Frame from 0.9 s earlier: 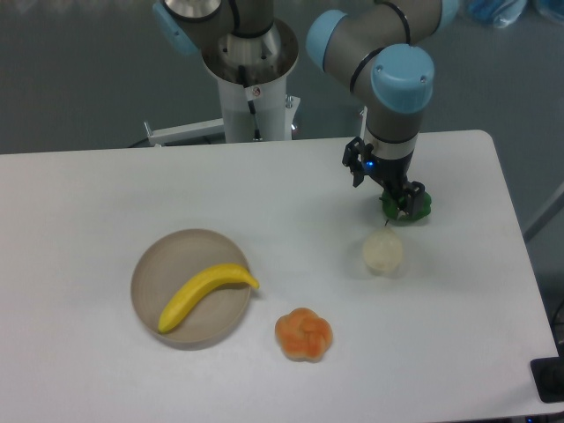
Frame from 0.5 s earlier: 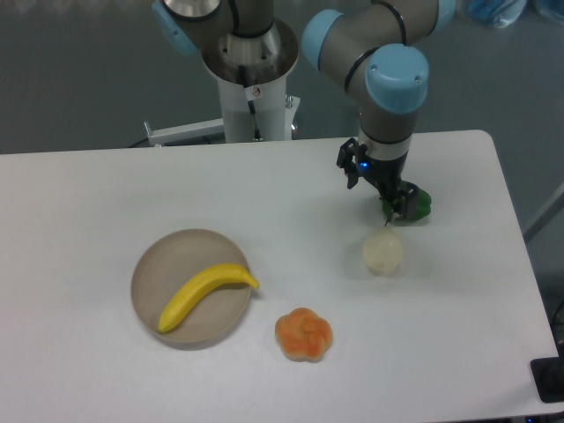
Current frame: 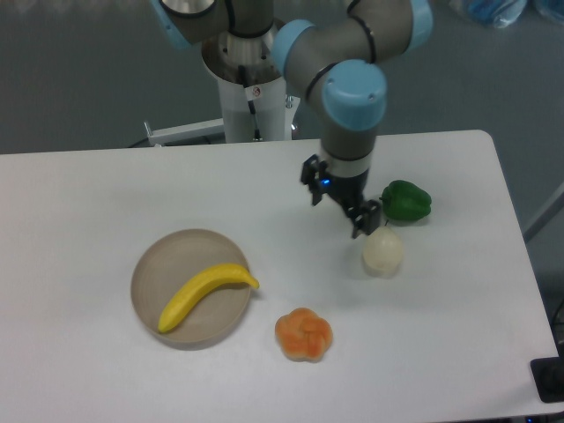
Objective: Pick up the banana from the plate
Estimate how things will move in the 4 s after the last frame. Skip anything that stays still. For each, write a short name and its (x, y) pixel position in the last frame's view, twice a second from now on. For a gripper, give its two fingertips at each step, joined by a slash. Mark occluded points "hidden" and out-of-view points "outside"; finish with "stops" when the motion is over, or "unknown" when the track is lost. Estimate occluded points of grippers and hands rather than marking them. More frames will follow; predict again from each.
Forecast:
yellow banana: (202, 290) (202, 290) (202, 290) (202, 290) (207, 286) (229, 266) (261, 242) (324, 207) (388, 171)
gripper: (355, 234)/(318, 204) (273, 274)/(233, 245) (230, 297)/(193, 268) (219, 297)/(186, 268) (209, 293)/(191, 277) (208, 287)/(196, 277) (263, 245)/(249, 236) (345, 189)/(333, 181) (386, 174)/(376, 167)

